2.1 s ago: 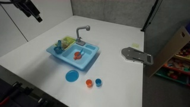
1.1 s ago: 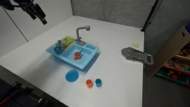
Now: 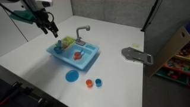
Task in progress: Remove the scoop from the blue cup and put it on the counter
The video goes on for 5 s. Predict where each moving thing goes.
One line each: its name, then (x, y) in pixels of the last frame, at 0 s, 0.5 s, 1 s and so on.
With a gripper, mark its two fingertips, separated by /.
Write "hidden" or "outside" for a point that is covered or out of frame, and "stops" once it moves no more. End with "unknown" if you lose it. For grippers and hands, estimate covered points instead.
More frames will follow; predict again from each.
blue plastic scoop: (59, 46) (59, 46) (59, 46) (59, 46) (59, 46) (60, 46) (61, 42) (61, 36) (71, 39) (81, 41) (90, 45)
blue cup with handle: (58, 50) (58, 50) (58, 50) (58, 50) (59, 50) (61, 50) (67, 51) (70, 54) stops
gripper: (56, 37)/(47, 34) (61, 40)/(52, 37) (62, 41)/(54, 39) (63, 42)/(55, 40) (63, 42)/(58, 41) (61, 40)/(61, 40) (60, 36)/(60, 36) (60, 30)/(59, 30) (67, 28)/(66, 27) (79, 31)/(79, 31) (92, 39)/(91, 39)

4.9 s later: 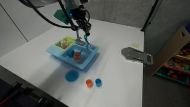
blue plastic scoop: (88, 43) (94, 52) (97, 61) (97, 64) (95, 63) (93, 63) (92, 62) stops
gripper: (89, 36)/(89, 36) (97, 46)/(97, 45) (99, 53)/(99, 53) (100, 60)/(100, 60) (100, 64)/(99, 63) (100, 64)/(97, 60) (99, 56)/(93, 49) (89, 45)/(83, 39) (76, 34)/(69, 30) (61, 22)/(53, 18) (47, 7)/(36, 4)

